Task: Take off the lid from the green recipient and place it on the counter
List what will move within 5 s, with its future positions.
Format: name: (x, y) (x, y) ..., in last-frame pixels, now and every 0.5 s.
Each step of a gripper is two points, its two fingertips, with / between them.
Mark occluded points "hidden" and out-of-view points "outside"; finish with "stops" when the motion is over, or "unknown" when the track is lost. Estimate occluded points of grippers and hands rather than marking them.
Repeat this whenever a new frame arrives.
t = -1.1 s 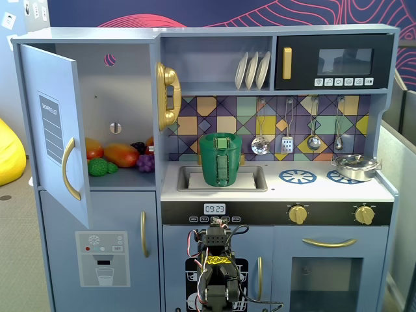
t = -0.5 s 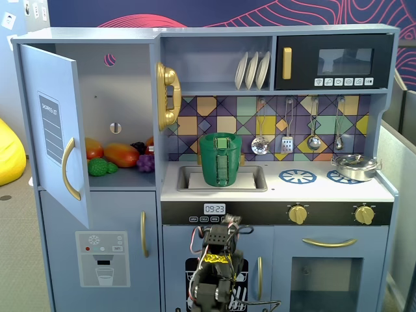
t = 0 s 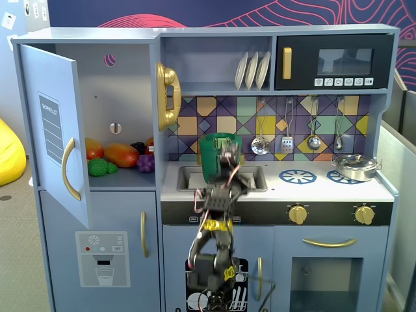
green round lid: (220, 141) (220, 141) (220, 140) (219, 138) (230, 127) (285, 128) (300, 162) (298, 177) stops
black robot gripper: (224, 174)/(238, 173) (220, 149)/(237, 148) (218, 142)/(232, 141) (216, 139)/(226, 139) (226, 129)/(234, 129) (276, 131)/(284, 133) (290, 161)/(298, 163) (289, 175)/(298, 176) (280, 164)/(293, 165) (258, 177)/(270, 178) (228, 208)/(235, 208)

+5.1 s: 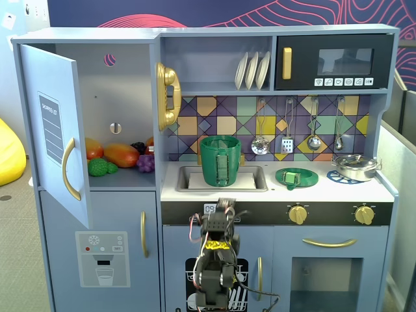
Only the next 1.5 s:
black robot gripper: (222, 214)/(228, 214) (217, 231)/(222, 231) stops

